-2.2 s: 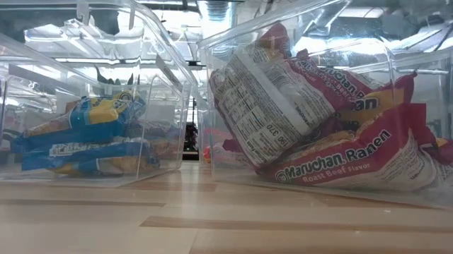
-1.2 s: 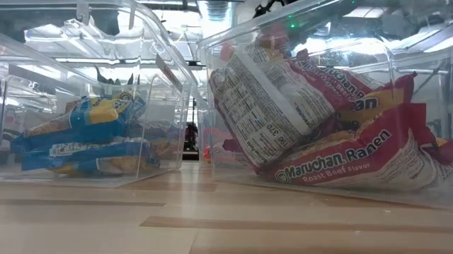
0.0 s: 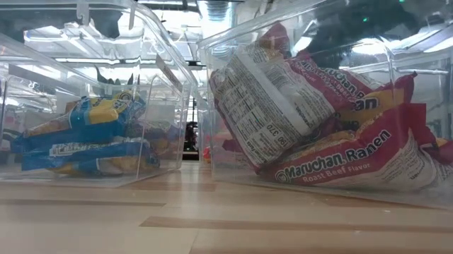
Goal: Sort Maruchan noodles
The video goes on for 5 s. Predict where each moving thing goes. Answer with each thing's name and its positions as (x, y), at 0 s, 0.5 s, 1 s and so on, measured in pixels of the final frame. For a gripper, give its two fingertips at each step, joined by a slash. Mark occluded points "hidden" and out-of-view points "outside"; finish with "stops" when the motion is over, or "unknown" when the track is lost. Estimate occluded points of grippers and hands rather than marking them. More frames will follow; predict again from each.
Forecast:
robot's left gripper: outside outside (133, 6)/outside (136, 9)/outside (137, 11)/outside (137, 11)/outside (137, 11)/outside stops
robot's right gripper: (291, 62)/(294, 70) (285, 32)/(284, 42) (287, 28)/(286, 37) stops

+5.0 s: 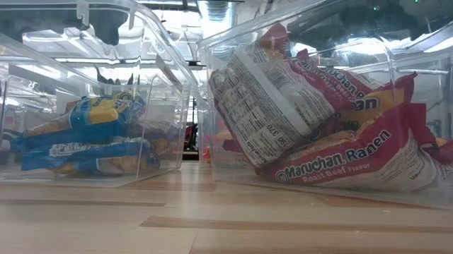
robot's left gripper: (137, 7)/outside (137, 7)/outside (137, 7)/outside (137, 7)/outside (137, 5)/outside outside (136, 3)/outside (136, 3)/outside (136, 3)/outside (130, 11)/outside (111, 11)/outside
robot's right gripper: (286, 28)/(286, 37) (286, 28)/(286, 37) (286, 18)/(285, 28) (287, 14)/(285, 25) (287, 14)/(285, 25) (287, 15)/(285, 26) stops

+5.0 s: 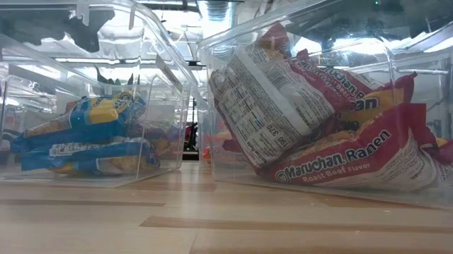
robot's left gripper: (111, 11)/outside (110, 18)/(90, 3) (110, 18)/(91, 2) (110, 18)/(91, 3) (111, 21)/(93, 6) (111, 23)/(93, 8) (111, 23)/(93, 8) (111, 24)/(93, 8) (112, 26)/(94, 10) (112, 26)/(94, 10) (111, 23)/(94, 6)
robot's right gripper: (287, 18)/(286, 28) (287, 18)/(286, 28) (287, 17)/(286, 28) (287, 18)/(286, 28) (287, 18)/(286, 28) (296, 12)/(294, 24) (327, 7)/(322, 19) (341, 4)/(335, 17) (340, 6)/(334, 18) (339, 11)/(334, 23) (339, 11)/(334, 22)

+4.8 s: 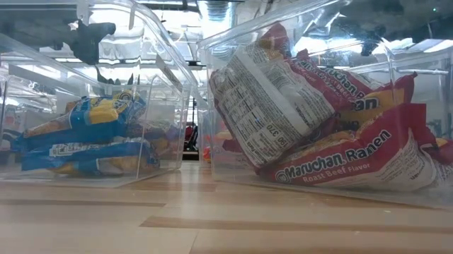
robot's left gripper: (112, 25)/(94, 9) (111, 23)/(94, 6) (111, 22)/(93, 6) (111, 22)/(94, 6) (111, 22)/(94, 6) (110, 15)/outside outside outside outside outside outside

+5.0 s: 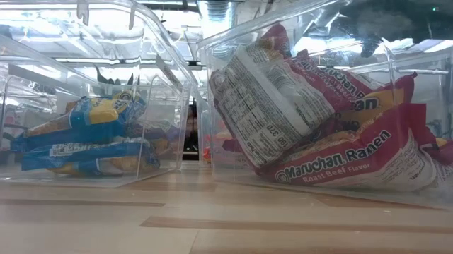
blue soy sauce ramen packet: hidden hidden hidden hidden hidden hidden (138, 11) (128, 39) (134, 49) (120, 59) (79, 94)
robot's left gripper: outside outside outside outside outside outside outside (126, 9)/(126, 9) (147, 20)/(146, 19) (149, 23)/(144, 10) (140, 9)/outside

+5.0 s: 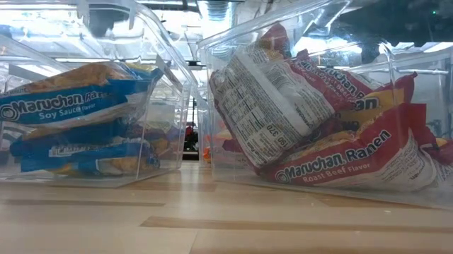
robot's left gripper: (140, 12)/outside (140, 6)/outside outside outside outside outside outside outside outside outside outside
robot's right gripper: (339, 18)/(333, 31) (339, 18)/(333, 31) (339, 18)/(333, 31) (339, 18)/(333, 32) (338, 18)/(333, 32) (339, 18)/(333, 32) (338, 18)/(333, 32) (338, 18)/(333, 32) (337, 28)/(332, 40) stops

